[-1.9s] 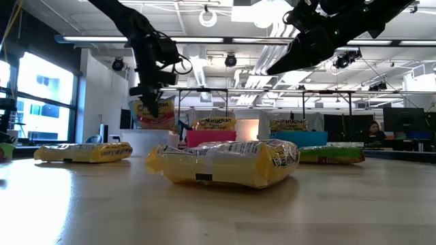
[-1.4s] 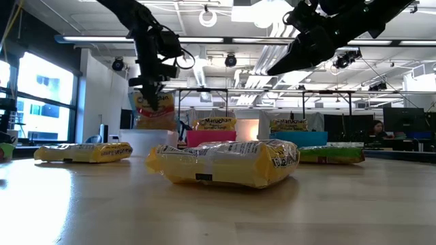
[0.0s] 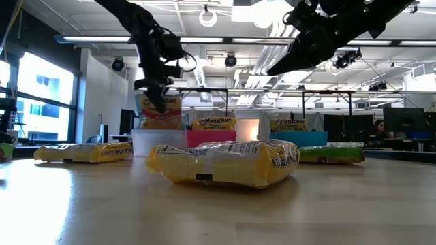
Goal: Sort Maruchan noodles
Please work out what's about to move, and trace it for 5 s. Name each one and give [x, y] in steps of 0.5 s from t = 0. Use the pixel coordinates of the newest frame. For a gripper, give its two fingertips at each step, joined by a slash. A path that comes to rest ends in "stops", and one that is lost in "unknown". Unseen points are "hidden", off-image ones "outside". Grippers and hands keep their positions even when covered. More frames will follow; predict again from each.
yellow and red Maruchan ramen packet with light blue edge: [160, 114] [169, 122] [176, 119] [180, 116] [185, 115] [185, 113] [186, 112] [194, 103] [185, 116] [184, 119] [183, 122]
translucent white plastic bin: [159, 143] [164, 143] [171, 143] [179, 143] [187, 143] stops
pink plastic bin: [211, 143] [213, 143] [220, 143] [228, 144] [237, 144] stops
yellow Maruchan ramen packet: [214, 132] [214, 132] [220, 132] [226, 132] [234, 132] stops
robot's left gripper: [163, 111]/[162, 112] [171, 119]/[170, 119] [179, 116]/[178, 116] [183, 113]/[183, 113] [189, 113]/[188, 113] [189, 110]/[189, 111] [190, 109]/[190, 109] [198, 100]/[198, 99] [188, 114]/[188, 114] [183, 122]/[183, 122] [187, 120]/[187, 121]
robot's right gripper: [268, 73]/[268, 73] [268, 71]/[267, 71] [268, 71]/[268, 71] [268, 71]/[268, 71] [268, 71]/[268, 71] [236, 86]/[236, 86] [207, 118]/[207, 118] [206, 129]/[206, 129] stops

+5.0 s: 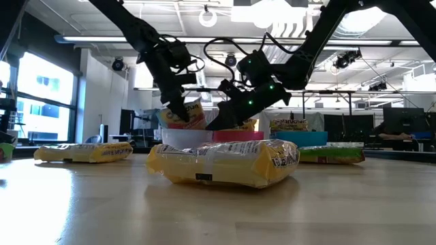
yellow and red Maruchan ramen packet with light blue edge: [183, 122] [185, 120] [181, 121] [178, 120] [178, 122] [182, 125] [184, 127] [184, 128] [185, 130] stops
robot's left gripper: [187, 120]/[187, 121] [192, 114]/[192, 115] [186, 115]/[186, 115] [180, 116]/[180, 116] [182, 116]/[182, 117] [188, 121]/[188, 123] [193, 120]/[193, 122] [197, 124]/[197, 125] [197, 118]/[198, 121] [193, 102]/[193, 102] [187, 125]/[186, 125]

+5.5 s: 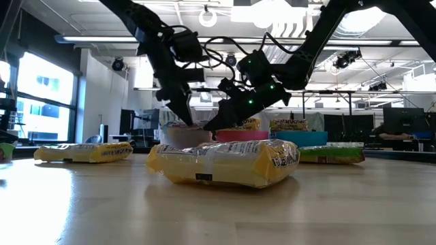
robot's left gripper: [190, 125]/[190, 125] [189, 121]/[189, 121] [186, 115]/[186, 115] [186, 90]/[186, 90] [180, 111]/[180, 111] [185, 115]/[185, 115] [184, 106]/[184, 106] [180, 132]/[180, 132] [181, 125]/[181, 125] [190, 127]/[190, 127] [198, 141]/[198, 141]

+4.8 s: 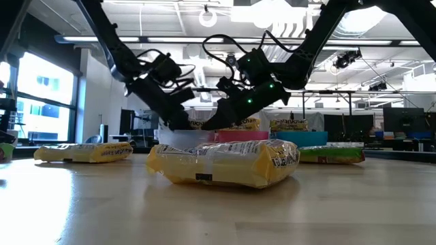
robot's left gripper: [195, 137]/[195, 137] [196, 141]/[196, 141] [194, 142]/[194, 142] [193, 136]/[193, 136] [191, 140]/[191, 140] [190, 114]/[190, 114] [182, 77]/[182, 77] [184, 72]/[184, 72] [184, 66]/[184, 66] [184, 70]/[183, 70] [183, 71]/[183, 71]
robot's right gripper: [202, 130]/[202, 130] [202, 130]/[202, 130] [204, 110]/[204, 110] [214, 107]/[214, 107] [218, 112]/[218, 112] [218, 113]/[218, 113] [233, 92]/[233, 92] [276, 101]/[276, 101] [351, 100]/[347, 102] outside/[428, 137] outside

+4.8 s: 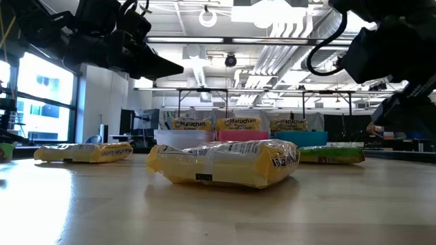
pink and green lime chili shrimp ramen packet: hidden hidden hidden hidden hidden hidden [397, 163] [387, 161] [379, 161] stops
robot's left gripper: [183, 70]/[183, 70] [183, 71]/[183, 71] [183, 72]/[183, 72] [183, 72]/[183, 72] [183, 72]/[183, 72] [183, 72]/[183, 72] [183, 73]/[183, 72] [185, 75]/[185, 75] [219, 100]/[218, 98] [272, 98]/[271, 95] [310, 118]/[314, 118]
robot's right gripper: outside outside outside outside [334, 128]/[334, 128] [361, 137]/[358, 147] [369, 158]/[361, 169] [355, 156]/[354, 157] [324, 140]/[324, 140] [345, 122]/[345, 122] [344, 116]/[344, 116]

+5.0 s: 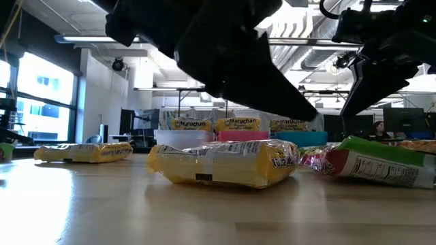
yellow Maruchan ramen packet: [223, 163] [223, 163] [223, 163] [199, 162] [186, 161] stops
pink and green lime chili shrimp ramen packet: [376, 162] [378, 163] [381, 163] [356, 162] [338, 156] [331, 148] [323, 140] [303, 132] [281, 124] [266, 108] [279, 141]
robot's left gripper: [310, 118]/[314, 118] [330, 141]/[348, 149] [332, 151]/[344, 158] [299, 159]/[299, 159] [262, 156]/[262, 156] [262, 122]/[262, 122] [268, 108]/[268, 108] [274, 92]/[274, 92] [270, 73]/[270, 73] [265, 69]/[265, 69] [261, 64]/[261, 64]
robot's right gripper: [344, 116]/[344, 116] [344, 116]/[344, 116] [341, 114]/[341, 114] [342, 118]/[342, 118] [319, 132]/[318, 132] [313, 116]/[298, 126] [299, 100]/[280, 118] [303, 104]/[280, 127] [325, 72]/[292, 101] [300, 94]/[267, 119] [288, 88]/[254, 108]

